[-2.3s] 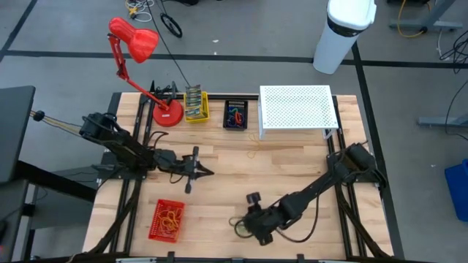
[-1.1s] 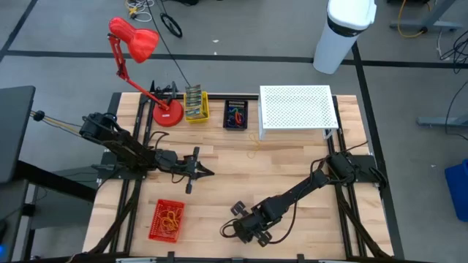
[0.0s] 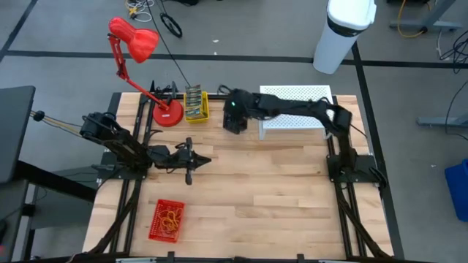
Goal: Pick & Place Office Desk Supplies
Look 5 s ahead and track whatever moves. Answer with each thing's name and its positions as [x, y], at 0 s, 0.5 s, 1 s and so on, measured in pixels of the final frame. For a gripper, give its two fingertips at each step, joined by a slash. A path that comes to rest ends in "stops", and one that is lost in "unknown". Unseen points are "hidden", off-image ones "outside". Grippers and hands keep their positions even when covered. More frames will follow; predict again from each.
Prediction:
robot's left gripper: [211, 160]/[211, 160] [211, 162]/[211, 162] [211, 163]/[211, 163] [211, 164]/[211, 164] [214, 164]/[214, 165] [214, 165]/[214, 165] [213, 165]/[213, 165] [213, 165]/[213, 166] [213, 166]/[213, 166] [213, 171]/[213, 171] [220, 177]/[219, 184]
robot's right gripper: [232, 116]/[232, 115] [234, 112]/[234, 111] [232, 112]/[234, 108] [240, 136]/[240, 135] [249, 148]/[250, 145] [246, 152]/[247, 146] [248, 158]/[247, 153] [250, 159]/[248, 152] [250, 159]/[250, 155] [243, 166]/[243, 165] [227, 185]/[227, 185]

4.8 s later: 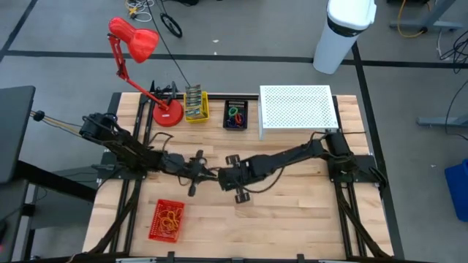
red plastic basket: [167, 221] [167, 221] [167, 221] [167, 221] [167, 221] [167, 221] [167, 221] [167, 221] [167, 221] [188, 209] [218, 190]
yellow rubber band: hidden hidden [223, 196] [196, 203] [168, 214] [169, 219] [169, 220] [169, 220] [170, 220] [190, 208] [220, 191]
robot's left gripper: [216, 176]/[216, 178] [224, 183]/[222, 192] [226, 191]/[226, 191] [210, 193]/[210, 193] [176, 203]/[176, 203] [165, 223]/[165, 223] [166, 216]/[166, 222] [168, 198]/[168, 209] [173, 197]/[172, 205] [184, 197]/[184, 198] [223, 170]/[222, 170]
robot's right gripper: [230, 180]/[230, 180] [225, 188]/[225, 188] [225, 191]/[225, 190] [248, 191]/[248, 187] [249, 191]/[249, 190] [248, 192]/[248, 191] [247, 192]/[247, 191] [248, 192]/[247, 192] [248, 193]/[248, 192] [253, 190]/[253, 190] [264, 189]/[264, 188]

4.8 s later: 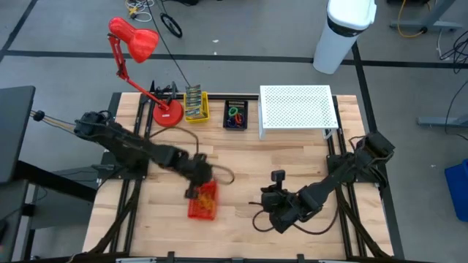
red plastic basket: [203, 199] [239, 177] [244, 177] [249, 178] [249, 178] [249, 176] [249, 174] [251, 172] [256, 167] [287, 121] [312, 109]
yellow rubber band: [205, 199] [241, 178] [246, 178] [250, 178] [249, 178] [249, 176] [250, 174] [252, 172] [257, 167] [287, 122] [306, 112]
robot's left gripper: [207, 183]/[207, 183] [243, 162]/[243, 163] [248, 159]/[248, 163] [233, 168]/[232, 172] [218, 168]/[218, 168] [212, 161]/[212, 162] stops
robot's right gripper: [262, 189]/[262, 188] [267, 188]/[267, 188] [266, 190]/[266, 189] [258, 191]/[259, 187] [249, 197]/[249, 188] [249, 195]/[249, 188] [250, 191]/[250, 190] [251, 190]/[251, 190] [257, 185]/[257, 184] [286, 140]/[286, 140] [312, 123]/[312, 123]

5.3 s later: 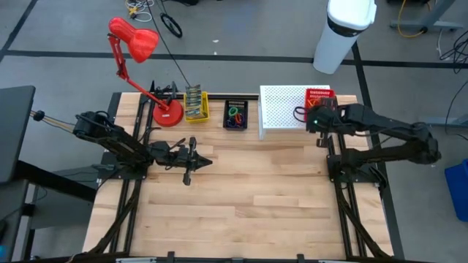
robot's right gripper: [317, 122]/[317, 121] [319, 119]/[319, 118] [317, 120]/[317, 119] [317, 116]/[318, 113] [314, 111]/[316, 110] [326, 111]/[327, 110] [333, 110]/[334, 110] [310, 100]/[311, 100] [300, 103]/[300, 103] [304, 101]/[305, 101] [304, 97]/[304, 97]

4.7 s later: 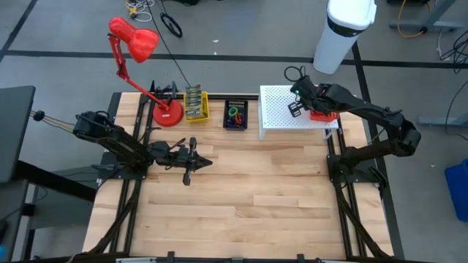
black plastic basket: [235, 115] [235, 115] [235, 115] [235, 115] [235, 115] [235, 115] [235, 115] [235, 115] [241, 115] [252, 115] [272, 110]
green coiled cable: [233, 112] [233, 112] [233, 112] hidden hidden hidden hidden hidden hidden [246, 112] [267, 107]
robot's left gripper: [212, 163]/[212, 163] [214, 166]/[214, 167] [218, 167]/[218, 167] [207, 153]/[207, 153] [207, 155]/[207, 155] stops
robot's right gripper: [306, 100]/[307, 100] [297, 98]/[297, 98] [261, 137]/[261, 137] [237, 128]/[237, 128] [233, 131]/[235, 124] [234, 129]/[235, 122] [234, 131]/[236, 124] [235, 127]/[235, 127] [230, 134]/[230, 133] [258, 129]/[258, 128] [287, 119]/[287, 119]

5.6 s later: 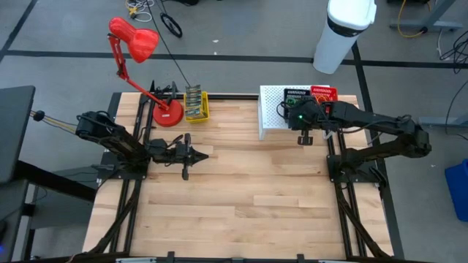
robot's left gripper: [209, 157]/[209, 157] [209, 157]/[209, 157] [209, 157]/[209, 157] [209, 157]/[209, 157] [209, 157]/[209, 157] [209, 157]/[209, 157] [209, 157]/[209, 157] [209, 157]/[209, 157] [209, 157]/[209, 157] [208, 151]/[208, 152] [201, 143]/[201, 143]
robot's right gripper: [296, 120]/[296, 120] [298, 118]/[298, 117] [300, 120]/[300, 119] [300, 120]/[300, 118] [300, 121]/[301, 114] [301, 118]/[303, 111] [300, 119]/[304, 108] [298, 114]/[303, 105] [306, 98]/[307, 97] [308, 98]/[308, 98] [280, 129]/[280, 129]

